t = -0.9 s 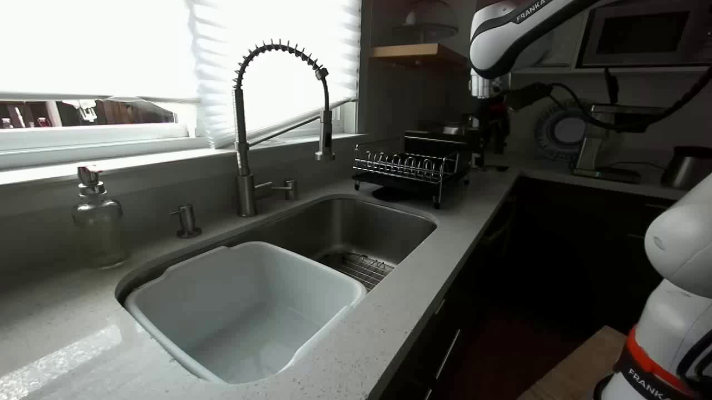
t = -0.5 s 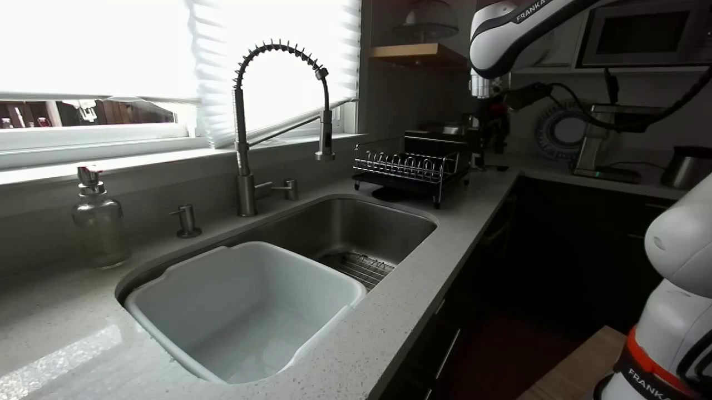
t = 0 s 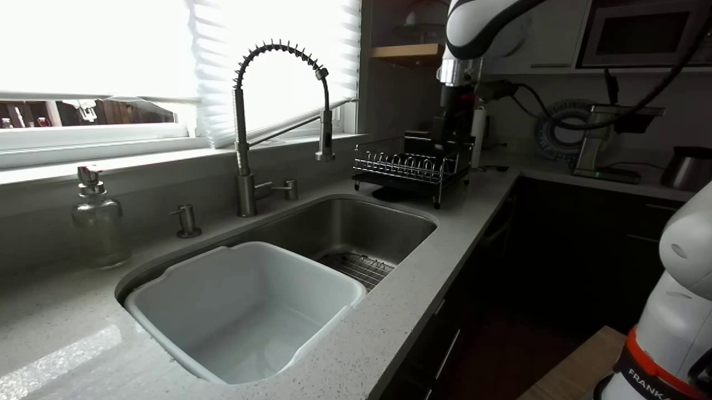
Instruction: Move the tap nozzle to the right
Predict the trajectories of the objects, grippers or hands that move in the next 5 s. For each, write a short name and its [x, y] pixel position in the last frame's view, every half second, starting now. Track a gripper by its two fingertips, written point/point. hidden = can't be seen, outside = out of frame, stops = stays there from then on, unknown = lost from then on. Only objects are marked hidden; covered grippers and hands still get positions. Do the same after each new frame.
gripper: [460, 150]/[444, 159] [378, 140]/[361, 141] [336, 144]/[328, 145] [322, 139]/[322, 139] [320, 136]/[320, 136] [322, 135]/[321, 135] [324, 132]/[323, 132] [323, 126]/[322, 126] [320, 126]/[320, 126] [325, 149]/[325, 149] [330, 158]/[328, 159]

